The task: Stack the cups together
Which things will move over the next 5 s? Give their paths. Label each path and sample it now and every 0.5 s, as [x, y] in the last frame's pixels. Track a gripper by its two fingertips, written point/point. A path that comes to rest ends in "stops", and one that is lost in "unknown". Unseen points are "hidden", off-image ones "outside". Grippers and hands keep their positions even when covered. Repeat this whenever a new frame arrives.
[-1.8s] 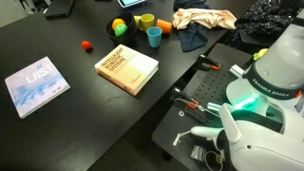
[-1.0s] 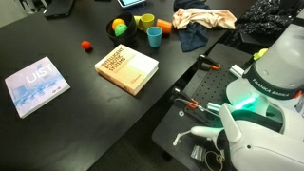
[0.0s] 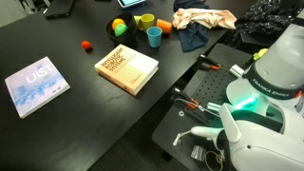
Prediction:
gripper: outside outside outside outside/[163, 2] [174, 9]/[162, 16] [171, 18]/[160, 26] [169, 23]/[159, 31] [170, 24]/[160, 33] [170, 25]/[159, 33] [170, 25]/[159, 32] [165, 32]/[161, 34]

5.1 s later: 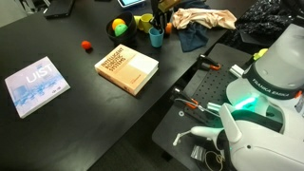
blue cup: [156, 37] [155, 36] [152, 27] [148, 13] [146, 11] [146, 17] [145, 20] stops
gripper: [164, 32]/[161, 34] [161, 31]/[161, 32] [158, 22]/[157, 22] [154, 5]/[153, 6] [152, 6]/[151, 7] [148, 5]/[148, 5] [152, 3]/[145, 8] [162, 1]/[150, 11] [169, 11]/[158, 22] [168, 15]/[157, 27] [172, 18]/[160, 29]

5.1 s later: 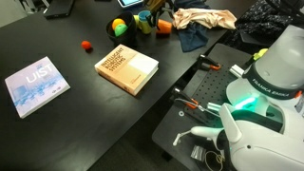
orange cup: [163, 27] [163, 27] [163, 27] [164, 27] [165, 27] [165, 27] [165, 27] [166, 26] [166, 24] [165, 22] [160, 15]
gripper: [171, 18]/[160, 29] [167, 17]/[154, 27] [166, 16]/[153, 25] [167, 13]/[154, 23] [170, 19]/[157, 28] [169, 18]/[158, 29] [170, 14]/[160, 26] [171, 20]/[167, 25] [170, 20]/[169, 21] [171, 20]/[170, 21] [166, 8]/[165, 9]

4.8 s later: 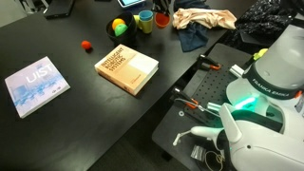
orange cup: [162, 19] [158, 8] [153, 8] [149, 8] [145, 9] [146, 13] stops
gripper: [168, 15]/[167, 15] [165, 2]/[164, 3] outside outside [152, 3]/[151, 4] [152, 6]/[150, 7] [156, 3]/[148, 10] outside/[139, 7] outside/[136, 4] [144, 1]/[131, 9] [142, 4]/[130, 12]

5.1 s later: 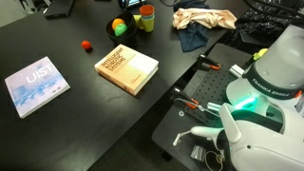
yellow cup: [139, 22] [140, 22] [140, 22] [140, 21] [141, 20] [140, 14] [138, 7] [138, 1] hidden hidden hidden
gripper: [141, 5]/[129, 13] [143, 7]/[131, 15] [148, 8]/[136, 16] [147, 11]/[136, 19] [145, 15]/[137, 21] [144, 12]/[136, 18] [141, 2]/[133, 9] outside outside outside outside

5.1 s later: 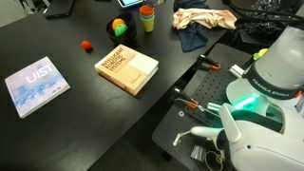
yellow cup: hidden hidden hidden hidden [147, 1] [149, 3] [149, 4] [149, 5] [147, 9] stops
gripper: outside outside outside outside outside outside/[149, 2] outside/[148, 6] outside/[148, 6] outside/[147, 6] outside outside

